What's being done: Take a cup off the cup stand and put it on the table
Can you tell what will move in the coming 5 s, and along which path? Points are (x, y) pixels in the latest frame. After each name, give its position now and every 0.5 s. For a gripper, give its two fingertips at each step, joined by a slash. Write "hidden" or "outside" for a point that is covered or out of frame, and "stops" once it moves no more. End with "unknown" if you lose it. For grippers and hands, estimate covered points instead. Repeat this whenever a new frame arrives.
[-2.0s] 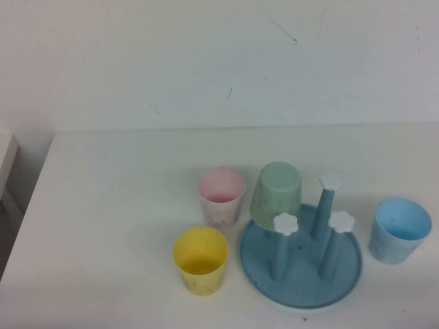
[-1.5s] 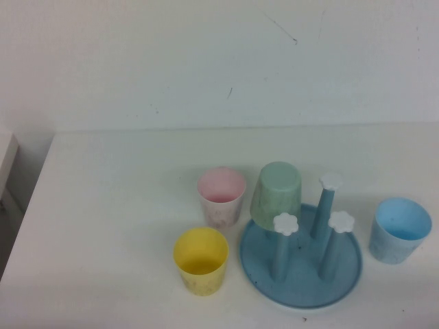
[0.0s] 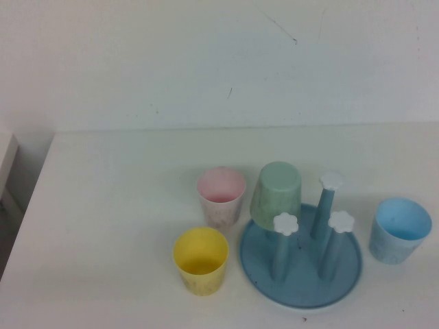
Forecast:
green cup: (276, 195) (276, 195) (276, 195) (276, 195) (276, 195) (276, 195) (274, 195) (272, 194) (268, 199) (303, 134) hidden
robot's left gripper: outside outside outside (107, 206)/(107, 206) (241, 165)/(241, 165) (285, 157)/(299, 166) (257, 150)/(296, 178) (260, 163)/(298, 190) (259, 174)/(288, 195) (282, 108)/(319, 127) outside

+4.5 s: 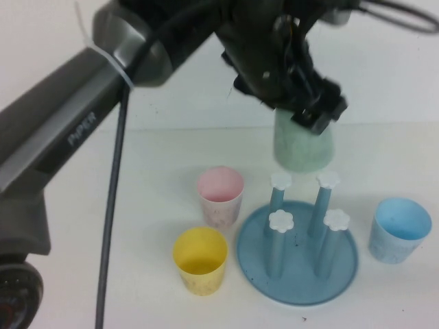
green cup: (303, 134) hidden hidden hidden hidden hidden hidden hidden (421, 146) (414, 165) (407, 183)
robot's left gripper: (282, 108)/(319, 127) outside outside outside outside outside (362, 51)/(362, 51) (282, 182)/(282, 182) (198, 237)/(198, 237) (185, 239)/(185, 239) (188, 238)/(188, 238)
robot's right gripper: outside outside outside outside outside outside outside outside (434, 163)/(435, 162) (421, 197)/(422, 196) (405, 198)/(412, 192)

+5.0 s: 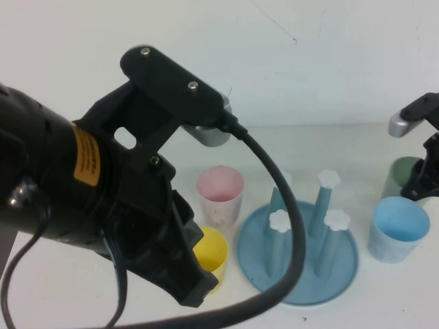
robot's left gripper: (188, 238)/(188, 238) (151, 199)/(151, 199) (59, 186)/(59, 186) outside outside outside outside outside outside stops
robot's right gripper: (405, 198)/(412, 192) (390, 176)/(401, 169) (432, 95)/(432, 95) outside outside outside outside outside outside outside outside

